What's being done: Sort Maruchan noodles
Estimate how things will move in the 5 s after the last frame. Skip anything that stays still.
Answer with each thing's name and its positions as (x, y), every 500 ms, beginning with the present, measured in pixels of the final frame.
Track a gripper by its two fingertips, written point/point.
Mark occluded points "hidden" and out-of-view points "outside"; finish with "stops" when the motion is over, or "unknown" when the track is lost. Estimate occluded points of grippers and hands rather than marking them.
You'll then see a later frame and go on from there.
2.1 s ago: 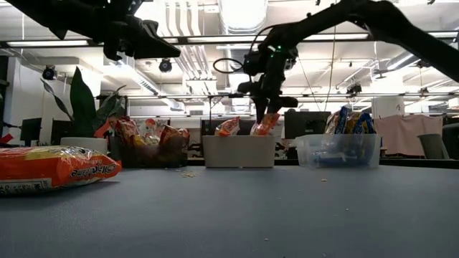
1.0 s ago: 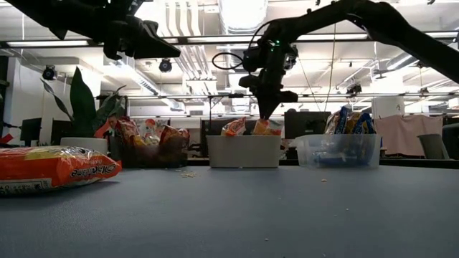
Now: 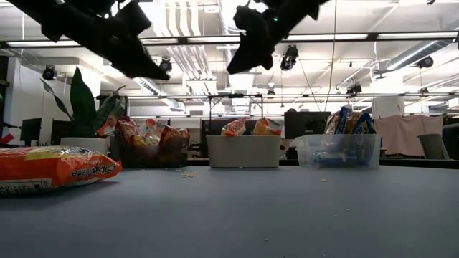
orange Maruchan ramen packet: (44, 170) (62, 168) (79, 167) (96, 166) (106, 165) (107, 164) (112, 163) (118, 163) (121, 164) (123, 163) (124, 162)
robot's left gripper: (169, 77)/(169, 77) (118, 82)/(118, 82) (11, 121)/(11, 121) (94, 147)/(94, 147) (70, 138)/(70, 138) (58, 159)/(58, 159) (55, 178)/(55, 178) (68, 175)/(68, 175) (80, 172)/(80, 172) (89, 180)/(89, 180) (88, 178)/(88, 178)
robot's right gripper: (229, 71)/(230, 73) (227, 77)/(227, 79) (229, 81)/(230, 83) (229, 82)/(230, 84) (226, 103)/(228, 107) (207, 102)/(213, 114) (190, 103)/(203, 130) (156, 122)/(170, 154) (145, 132)/(160, 165) (146, 135)/(157, 161) (149, 143)/(155, 156)

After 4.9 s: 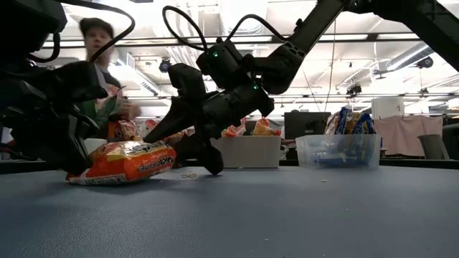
robot's left gripper: (89, 178)/(89, 178) (88, 179)/(88, 179) (88, 170)/(82, 170) (111, 104)/(101, 99) (112, 99)/(104, 94) (93, 153)/(91, 153) (90, 179)/(90, 179) (91, 179)/(91, 179) (92, 179)/(92, 179) (93, 179)/(93, 179) (92, 175)/(92, 175)
robot's right gripper: (148, 142)/(155, 157) (151, 148)/(153, 152) (155, 146)/(155, 147) (187, 125)/(187, 125) (212, 105)/(212, 105) (196, 123)/(201, 132) (164, 128)/(183, 160) (144, 136)/(161, 173) (140, 133)/(155, 167) (145, 142)/(152, 159) (147, 146)/(150, 152)

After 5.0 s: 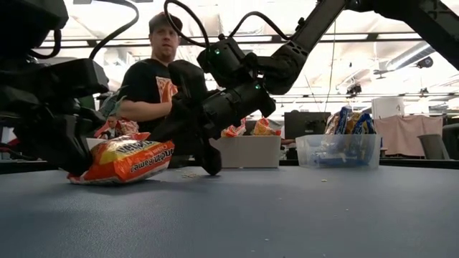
orange Maruchan ramen packet: (124, 160) (122, 160) (120, 161) (155, 161) (190, 161) (219, 161) stops
robot's left gripper: (92, 175)/(92, 175) (89, 162)/(78, 163) (96, 110)/(80, 102) (111, 81)/(99, 74) (134, 50)/(130, 48) (137, 63)/(136, 61) (175, 118)/(175, 118) (191, 158)/(191, 158) (195, 135)/(195, 135) (185, 180)/(185, 180) (188, 129)/(188, 129)
robot's right gripper: (147, 146)/(150, 152) (147, 143)/(150, 150) (147, 142)/(149, 148) (148, 143)/(148, 143) (177, 95)/(177, 95) (255, 118)/(255, 118) (263, 152)/(263, 152) (251, 143)/(256, 148) (234, 125)/(246, 143) (231, 131)/(243, 150) (232, 133)/(244, 150)

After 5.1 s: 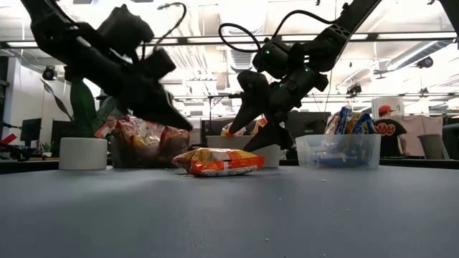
orange Maruchan ramen packet: (219, 161) (224, 161) (224, 161) (227, 159) (231, 161) (234, 161) (232, 159) (232, 158) (241, 130) (250, 102) (256, 109)
robot's left gripper: (191, 127)/(191, 127) (183, 178)/(183, 178) (183, 148)/(183, 148) (192, 157)/(192, 157) (194, 177)/(194, 177) (197, 168)/(197, 168) (199, 170)/(199, 170) (199, 167)/(199, 167) (182, 128)/(182, 128) (174, 69)/(174, 69) (172, 68)/(172, 68)
robot's right gripper: (232, 133)/(243, 150) (231, 133)/(244, 151) (233, 135)/(246, 153) (231, 133)/(243, 151) (235, 139)/(249, 157) (222, 149)/(233, 169) (219, 148)/(226, 163) (220, 148)/(223, 154) (218, 124)/(220, 130) (242, 87)/(245, 90) (254, 98)/(258, 98)

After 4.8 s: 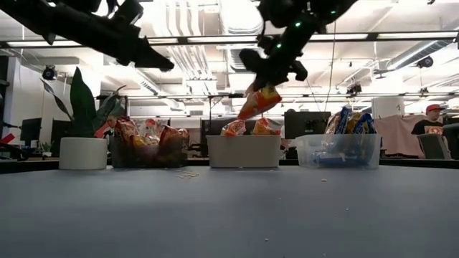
orange Maruchan ramen packet: (259, 101) (252, 122) (243, 135) (242, 132) (241, 131) (241, 136) stops
white rectangular bin: (244, 151) (244, 151) (235, 151) stops
robot's left gripper: (173, 67)/(173, 67) (172, 67)/(172, 67) (171, 68)/(171, 68) (171, 67)/(171, 67) (171, 70)/(171, 70) (173, 75)/(173, 75) (174, 74)/(174, 74) (143, 56)/(143, 56) (135, 66)/(135, 66) (126, 58)/(126, 58) (119, 67)/(119, 67)
robot's right gripper: (255, 91)/(260, 91) (249, 107)/(253, 106) (239, 123)/(243, 121) (232, 125)/(243, 121) (238, 109)/(246, 106) (242, 134)/(242, 134) (239, 132)/(239, 132) (248, 100)/(248, 100) (284, 85)/(284, 85) (317, 66)/(317, 66) (350, 50)/(350, 50)

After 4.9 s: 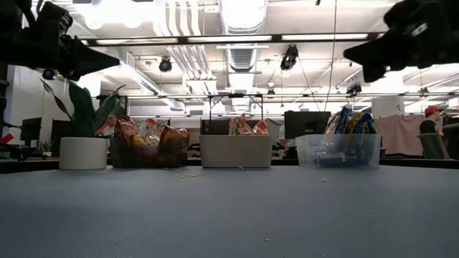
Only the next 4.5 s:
robot's left gripper: (119, 64)/(119, 64) (120, 73)/(120, 73) stops
robot's right gripper: (344, 54)/(343, 54) (363, 44)/(363, 44) (366, 57)/(366, 57) (367, 70)/(367, 70) stops

